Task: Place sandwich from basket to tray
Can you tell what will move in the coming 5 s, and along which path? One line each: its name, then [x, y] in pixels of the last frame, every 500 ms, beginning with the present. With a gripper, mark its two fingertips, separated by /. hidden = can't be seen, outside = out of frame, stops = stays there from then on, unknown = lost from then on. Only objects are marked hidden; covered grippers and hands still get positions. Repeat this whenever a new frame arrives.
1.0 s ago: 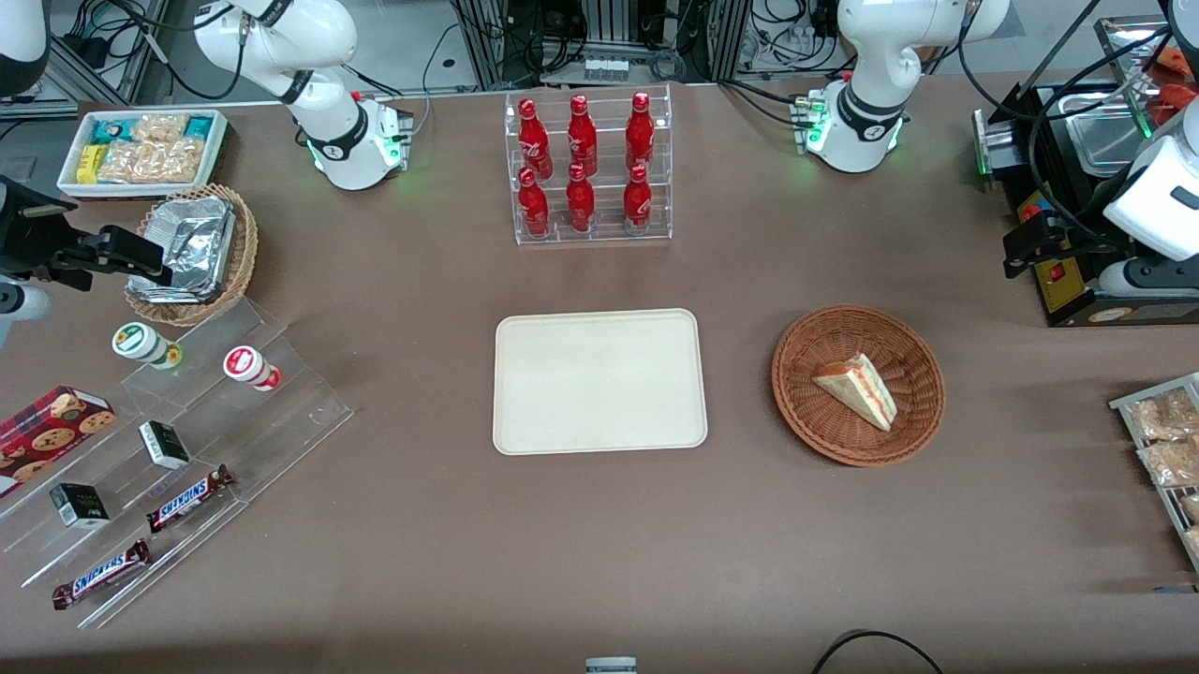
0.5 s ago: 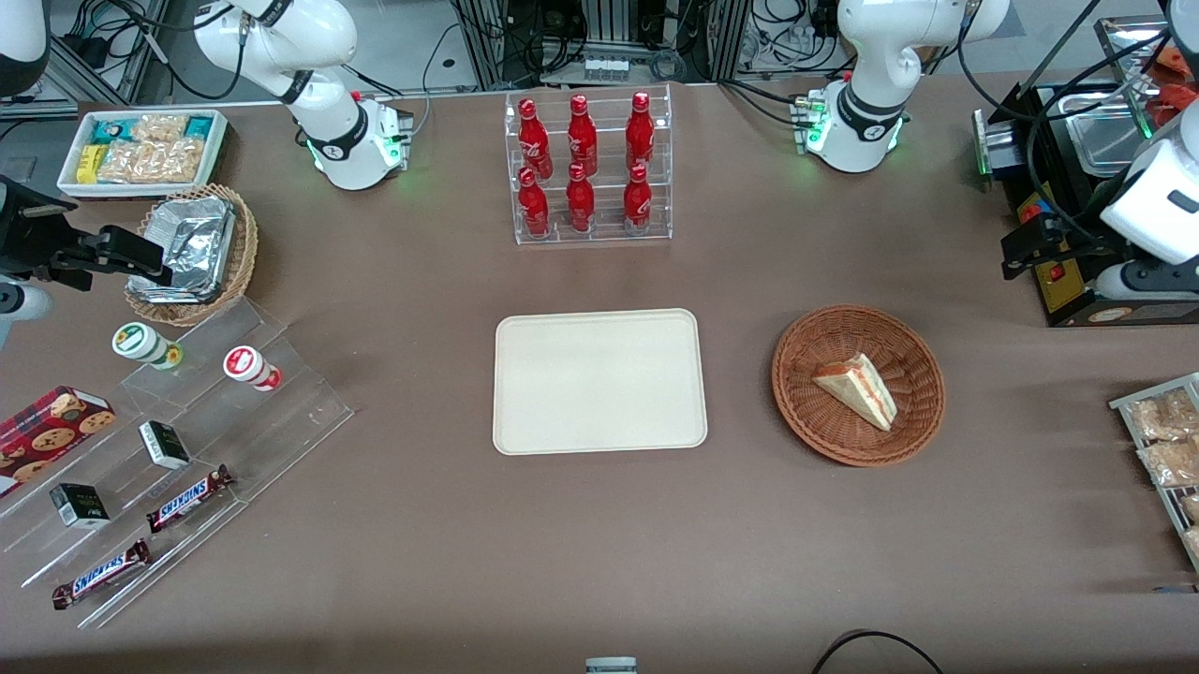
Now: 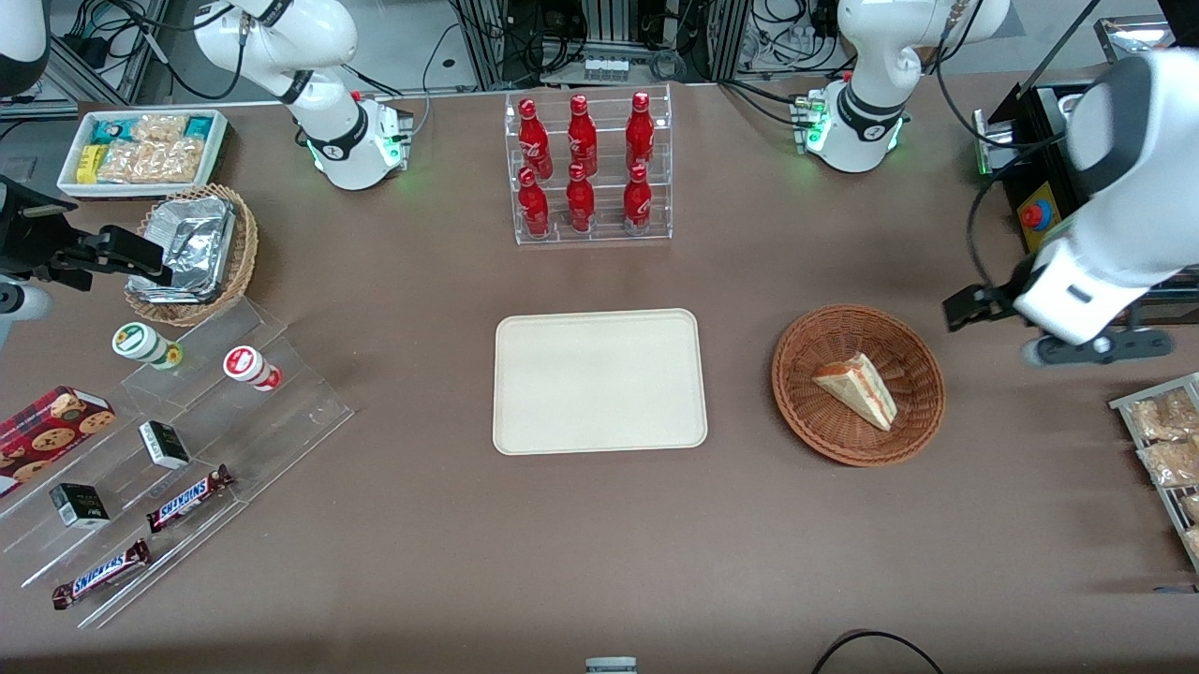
triangular sandwich: [858, 389] [858, 389] [858, 389] [858, 389] [858, 394] [850, 386] [764, 391] [651, 393] [596, 376] stops
gripper: [951, 326]/[1021, 319] [890, 366]/[940, 342] [857, 376]/[894, 344] [843, 391]/[877, 360] [849, 387]/[862, 376] [864, 368]/[873, 362] [752, 372]/[762, 368] [640, 369]/[650, 367] [584, 347]/[594, 346] [590, 347]/[599, 348] [594, 352]/[603, 352]

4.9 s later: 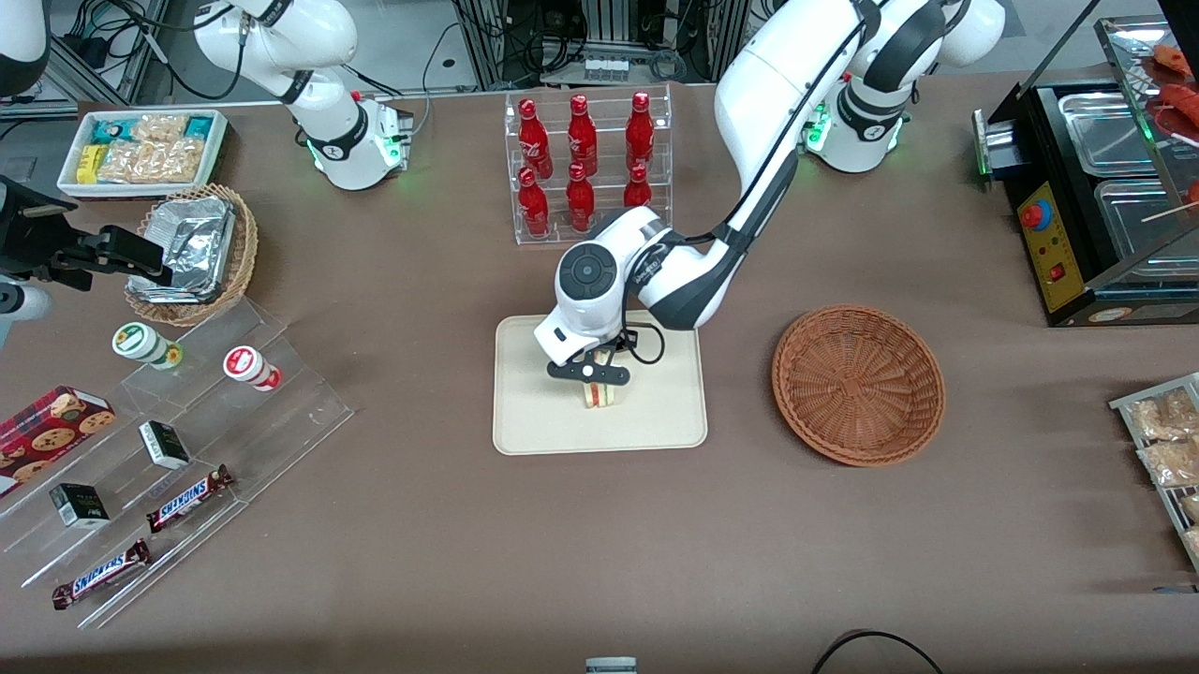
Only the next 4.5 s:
gripper: [595, 350]/[604, 351] [591, 355]/[601, 356] [569, 357]/[614, 360] [600, 336]/[660, 333] [738, 331]/[805, 318] [889, 292]/[963, 285] [952, 259]/[1030, 258] [983, 264]/[1062, 262] [1000, 267]/[1082, 270] [1007, 284]/[1089, 285]

